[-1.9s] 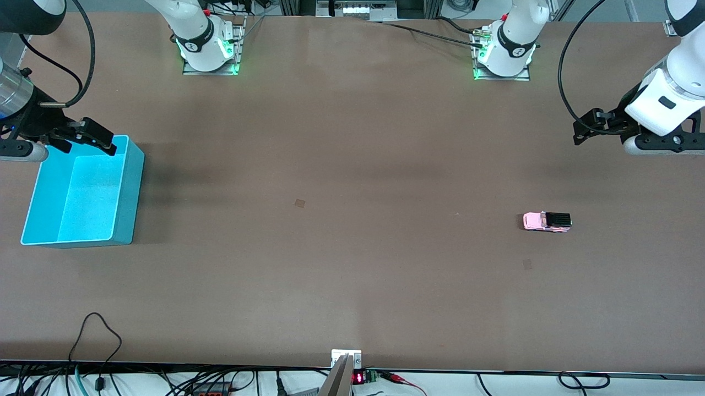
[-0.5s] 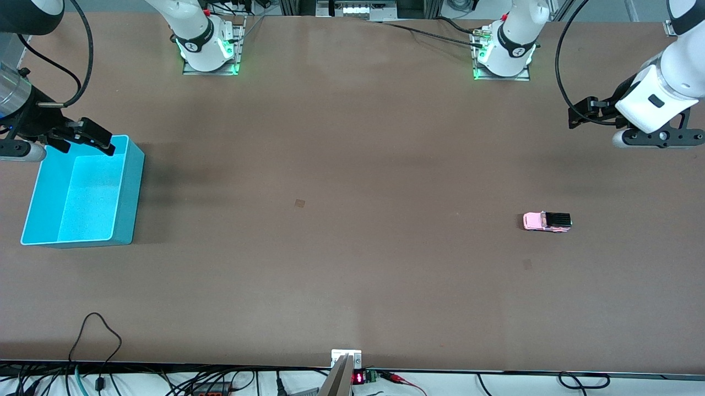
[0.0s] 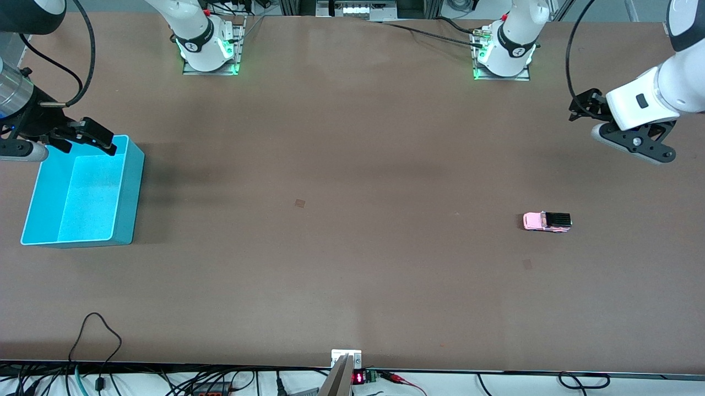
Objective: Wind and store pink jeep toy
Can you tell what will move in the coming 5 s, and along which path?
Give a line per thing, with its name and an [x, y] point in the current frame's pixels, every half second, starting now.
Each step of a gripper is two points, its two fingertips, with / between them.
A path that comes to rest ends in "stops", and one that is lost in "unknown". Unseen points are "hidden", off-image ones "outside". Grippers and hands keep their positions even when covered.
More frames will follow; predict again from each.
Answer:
pink toy jeep: [548, 221] [548, 221] [548, 221] [548, 221] [548, 221] [548, 221] [548, 221] [571, 220] [602, 219] [615, 219] [608, 217]
robot's left gripper: [573, 117]/[613, 133] [584, 147]/[610, 177] [569, 182]/[581, 213] [553, 202]/[560, 230] [548, 208]/[553, 233] [548, 214]/[551, 229] [548, 214]/[551, 229] [577, 213]/[581, 228] [608, 212]/[611, 226] [618, 211]/[622, 226] [613, 206]/[616, 224]

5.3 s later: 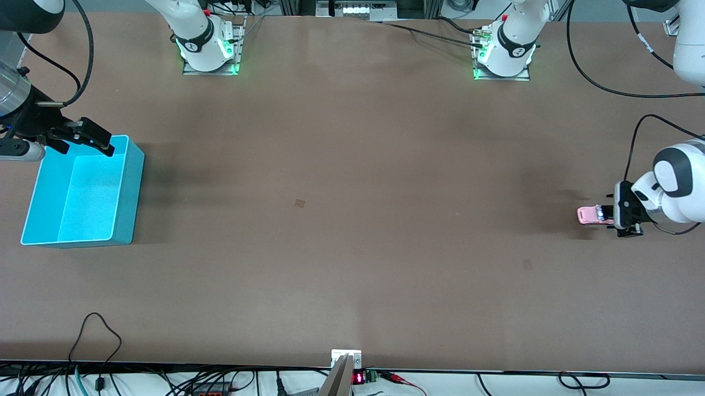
pink toy jeep: [601, 216] [562, 215] [509, 215] [445, 214] [380, 213] [321, 210] [274, 209] [246, 208] [238, 208] stops
robot's left gripper: [609, 198]/[610, 225] [606, 193]/[609, 225] [580, 177]/[592, 208] [558, 161]/[586, 188] [560, 161]/[600, 171] [578, 148]/[621, 149] [584, 133]/[627, 136] [586, 129]/[630, 132] stops
robot's right gripper: [69, 150]/[110, 153] [69, 150]/[110, 153] [69, 150]/[110, 153] [69, 150]/[110, 153] [69, 150]/[110, 153] [69, 150]/[110, 153] [69, 150]/[110, 153] [70, 150]/[111, 153] [86, 153]/[125, 154] [143, 170]/[180, 162] [195, 181]/[224, 162]

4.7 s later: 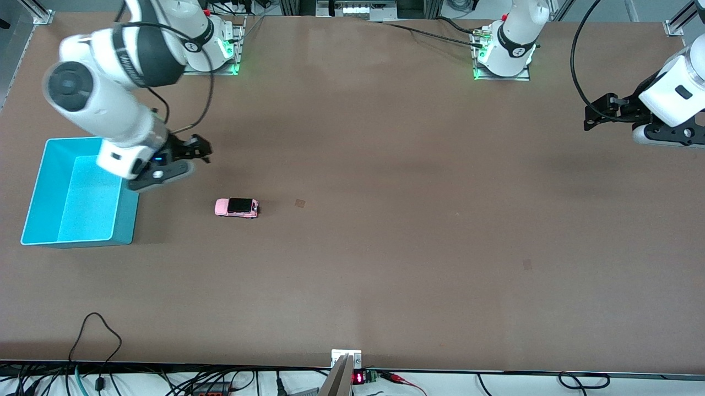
pink toy jeep: [237, 208] [237, 208] [237, 208] [237, 208] [233, 206] [205, 197] [152, 189] [109, 186] [89, 185] [92, 182] [98, 182]
robot's right gripper: [170, 172]/[204, 160] [208, 195]/[230, 171] [226, 215]/[238, 188] [232, 219]/[241, 194] [233, 215]/[238, 200] [198, 201]/[209, 188] [142, 189]/[160, 182] [98, 185]/[116, 182] [79, 185]/[97, 184] [85, 183]/[102, 183] [91, 182]/[108, 182]

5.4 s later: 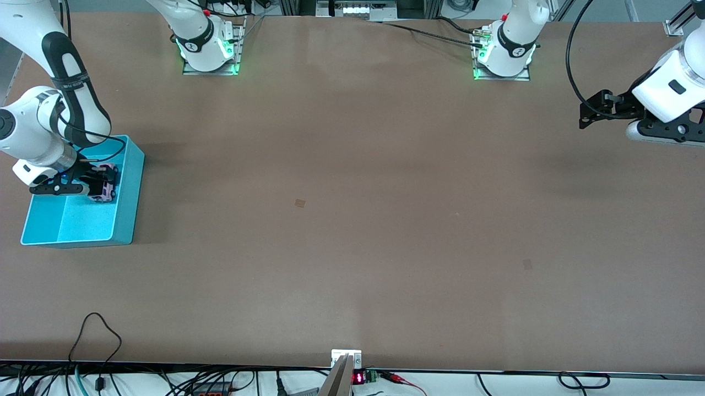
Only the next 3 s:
robot's right gripper: [91, 182]/[111, 181] [72, 188]/[104, 186] [67, 191]/[102, 185] [77, 185]/[115, 179] [78, 159]/[119, 157] [68, 143]/[111, 142] [68, 129]/[111, 130]

